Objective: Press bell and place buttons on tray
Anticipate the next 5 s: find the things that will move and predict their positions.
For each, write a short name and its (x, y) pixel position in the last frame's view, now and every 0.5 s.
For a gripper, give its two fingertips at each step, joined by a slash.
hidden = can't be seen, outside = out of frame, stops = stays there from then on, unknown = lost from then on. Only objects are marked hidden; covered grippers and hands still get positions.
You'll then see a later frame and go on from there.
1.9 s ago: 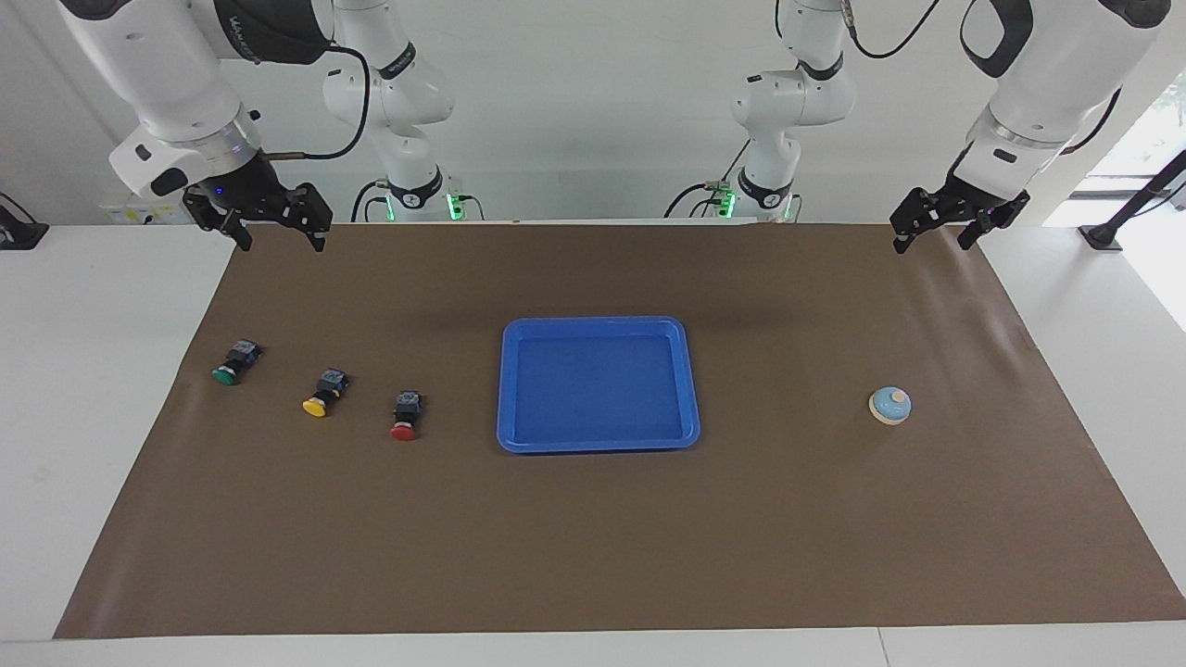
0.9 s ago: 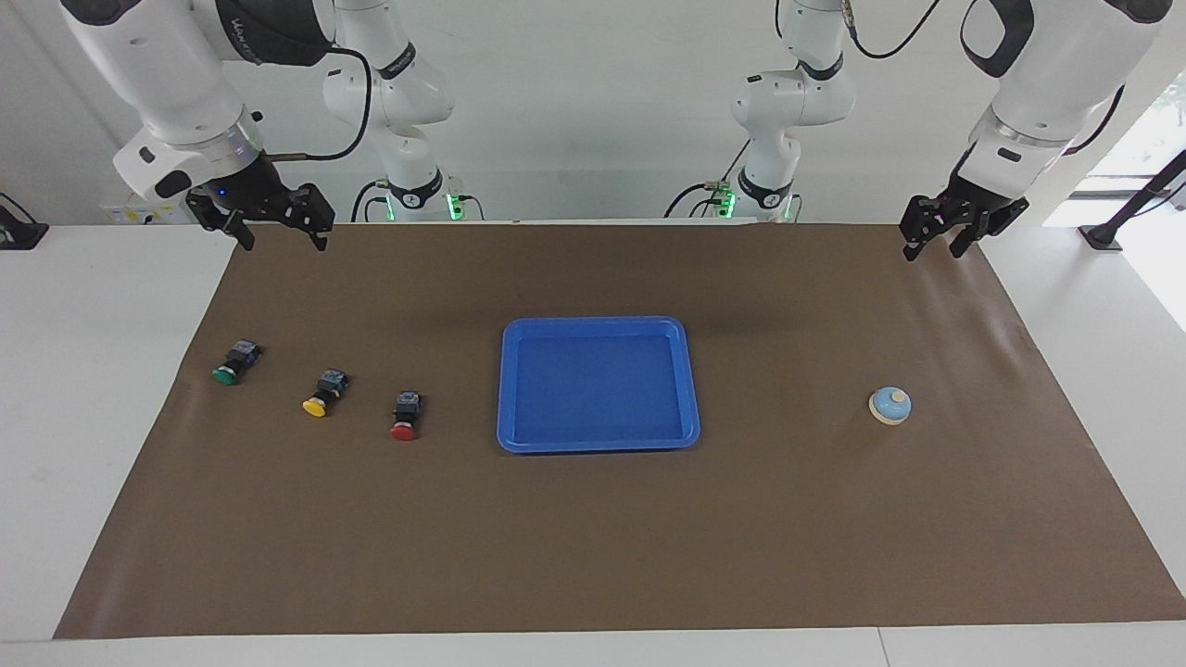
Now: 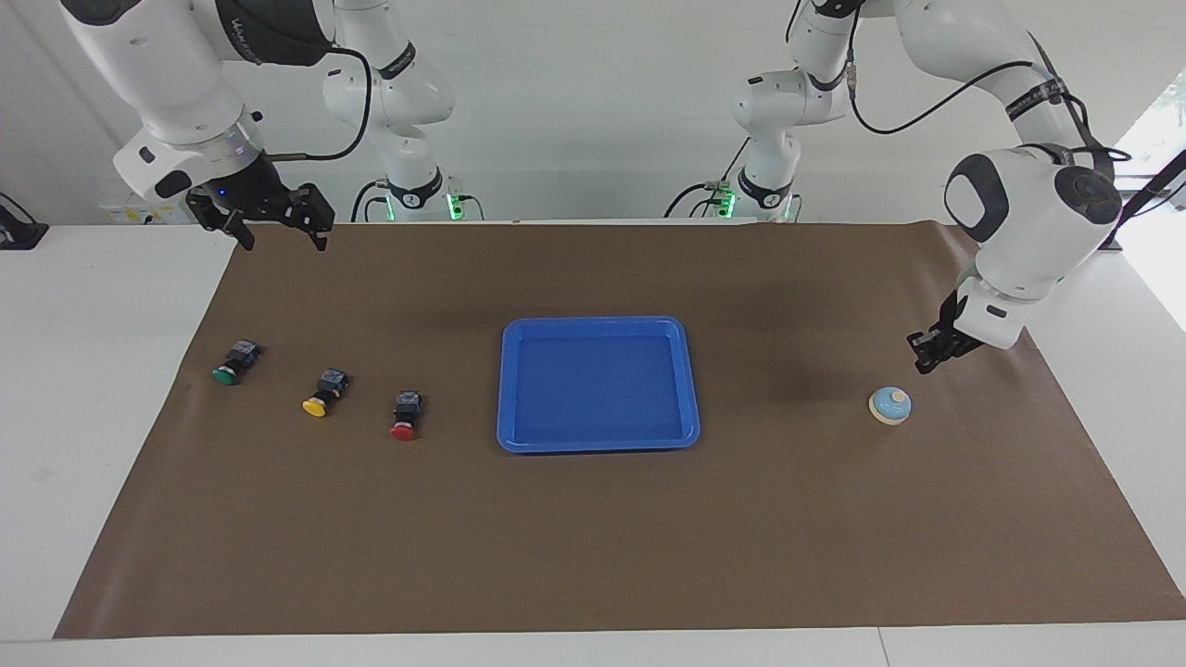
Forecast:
robot's left gripper: (930, 365)/(930, 365) (911, 393)/(911, 392) (911, 397)/(912, 396) (906, 399)/(906, 399) (908, 392)/(909, 392) (928, 338)/(928, 338) (903, 246)/(920, 244) (890, 241)/(948, 234) (880, 244)/(938, 238) stops
robot's right gripper: (251, 244)/(319, 245) (251, 244)/(319, 245) (251, 244)/(319, 245) (251, 244)/(319, 245) (251, 244)/(319, 245) (252, 244)/(319, 245) (310, 287)/(372, 287) (355, 385)/(410, 385) (376, 424)/(426, 424) (388, 422)/(431, 418) (399, 414)/(423, 412)

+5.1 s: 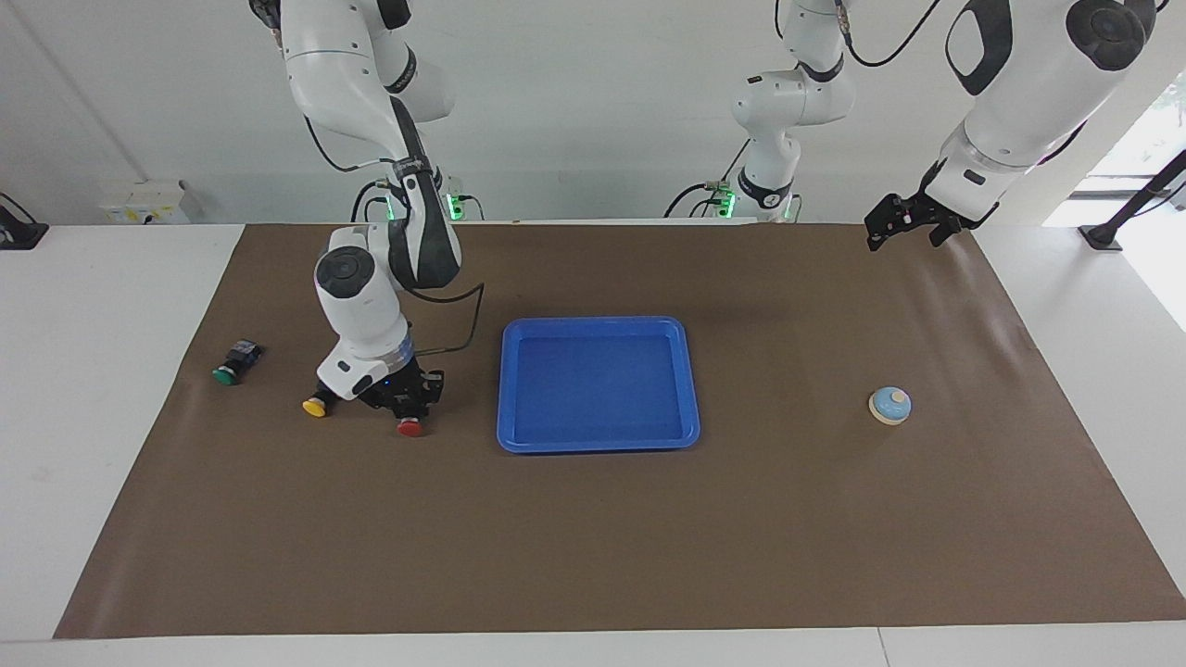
red push button: (411, 413) (490, 388) (542, 384) (537, 391) stops
yellow push button: (324, 393) (324, 393) (324, 393) (324, 393) (324, 393) (324, 393) (324, 393) (324, 393) (328, 392) (359, 387) (481, 372)
robot's right gripper: (401, 411)/(426, 409) (504, 375)/(529, 373) (525, 392)/(548, 391) (524, 393)/(550, 391) (475, 385)/(528, 390) (314, 373)/(368, 382) (286, 383)/(333, 394) (307, 387)/(347, 397) (325, 392)/(344, 396) (388, 377)/(411, 380) (526, 359)/(550, 359)

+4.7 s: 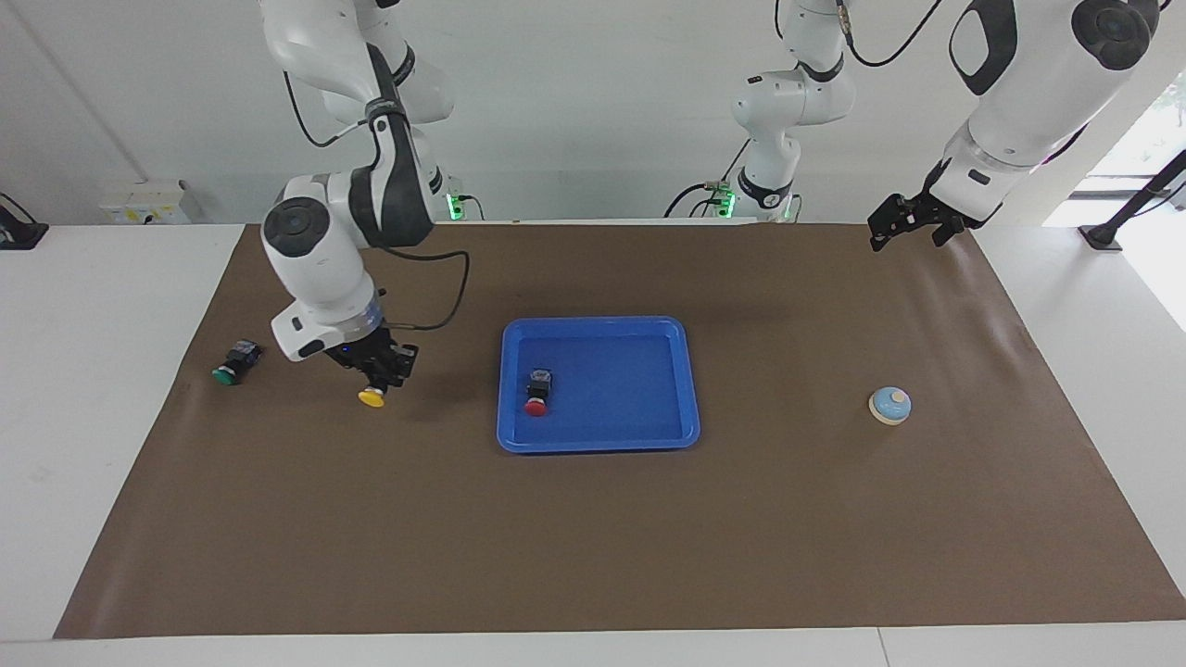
yellow push button: (378, 384) (550, 363) (586, 377) stops
green push button: (235, 363) (235, 363) (235, 363) (235, 363) (235, 363) (235, 363) (235, 363) (235, 363) (236, 364) (286, 367) (397, 367)
robot's right gripper: (445, 368)/(470, 369) (568, 361)/(591, 360) (577, 377)/(598, 375) (557, 372)/(603, 372) (409, 381)/(466, 387) (258, 375)/(311, 386) (205, 358)/(252, 369) (212, 351)/(256, 362) (230, 358)/(252, 362) (247, 362)/(268, 365) (385, 356)/(409, 360)

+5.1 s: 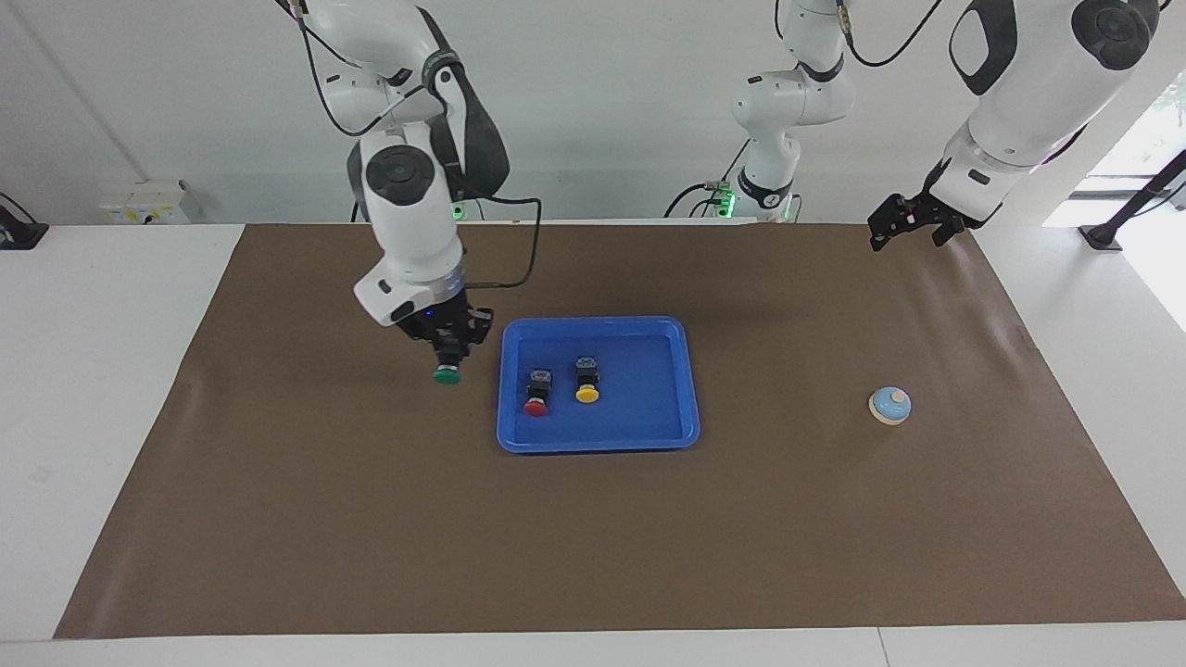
green push button: (448, 361) (591, 346) (627, 362) (635, 366) stops
robot's right gripper: (427, 352)/(452, 354) (581, 336)/(604, 335) (612, 357)/(633, 354) (623, 367)/(644, 364) (611, 363)/(650, 359) (504, 350)/(561, 356) (347, 326)/(410, 330) (258, 271)/(325, 270) (257, 226)/(324, 227) (258, 246)/(325, 248) (251, 237)/(318, 239)

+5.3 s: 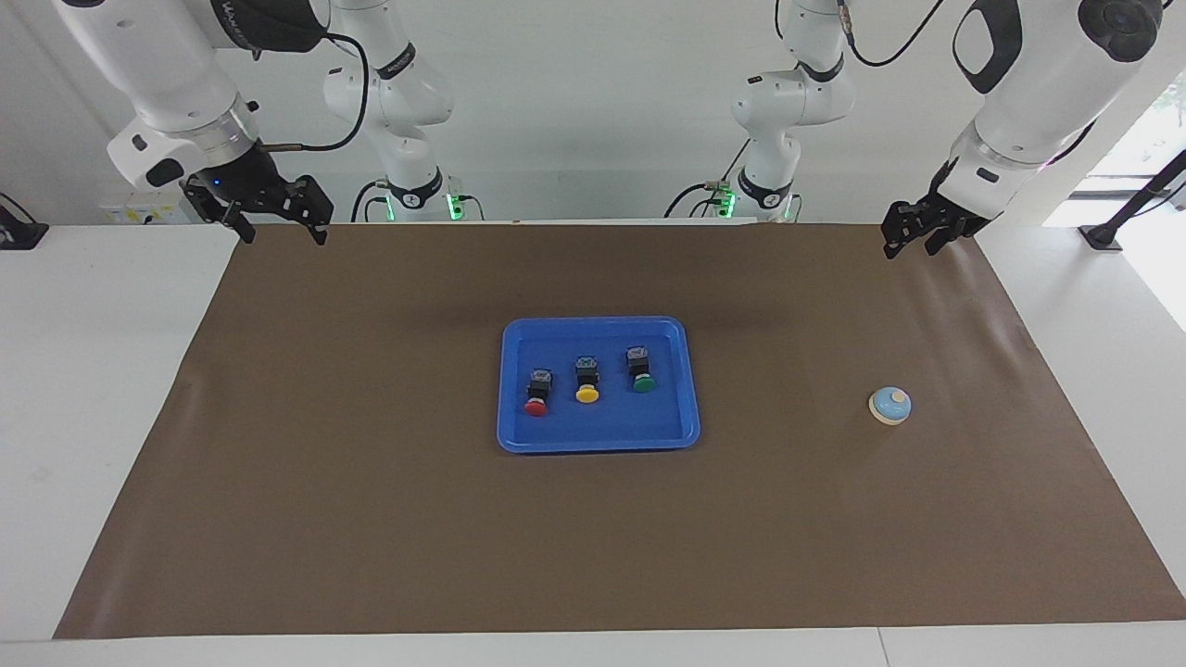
robot's left gripper: (896, 252)/(929, 248) (930, 253)/(931, 253) (939, 298)/(939, 298) (926, 359)/(926, 359) (909, 382)/(910, 382) (904, 397)/(905, 397) (907, 384)/(908, 384) (944, 317)/(944, 317) (906, 252)/(937, 250) (879, 251)/(938, 250) (881, 253)/(940, 252)

